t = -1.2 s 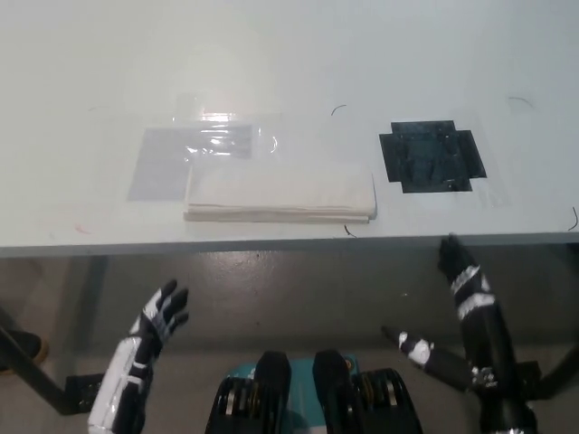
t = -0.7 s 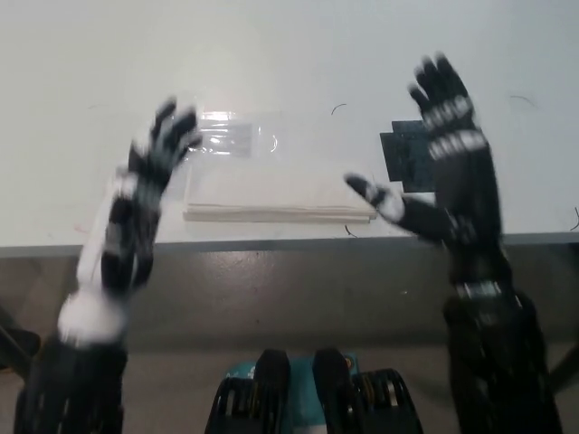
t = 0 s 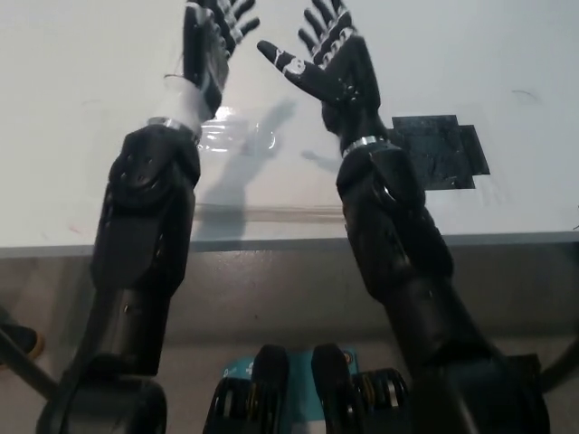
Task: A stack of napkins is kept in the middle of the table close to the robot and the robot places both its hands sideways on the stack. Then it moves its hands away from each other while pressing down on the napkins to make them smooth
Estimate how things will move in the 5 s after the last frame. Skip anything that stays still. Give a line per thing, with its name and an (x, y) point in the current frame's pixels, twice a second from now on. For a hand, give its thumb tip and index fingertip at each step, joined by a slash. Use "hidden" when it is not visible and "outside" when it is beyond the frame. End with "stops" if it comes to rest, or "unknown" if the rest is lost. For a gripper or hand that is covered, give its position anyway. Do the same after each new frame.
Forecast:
stack of white napkins: (280, 191) (280, 191) (280, 191) (277, 191) (274, 193) (270, 196) stops
left robot hand: (193, 0)/(230, 0) (201, 8)/(240, 29) (222, 34)/(259, 55) (231, 71)/(265, 88) (217, 83)/(251, 98) (199, 88)/(233, 100) (147, 87)/(184, 98) (111, 99)/(147, 108) (110, 120)/(147, 111) (110, 265)/(148, 234) (150, 344)/(179, 292)
right robot hand: (259, 45)/(334, 0) (275, 66)/(320, 55) (277, 78)/(320, 70) (284, 105)/(324, 101) (291, 115)/(331, 108) (299, 119)/(338, 109) (349, 118)/(389, 108) (377, 116)/(420, 102) (429, 147)/(470, 98) (438, 261)/(503, 200) (394, 344)/(466, 247)

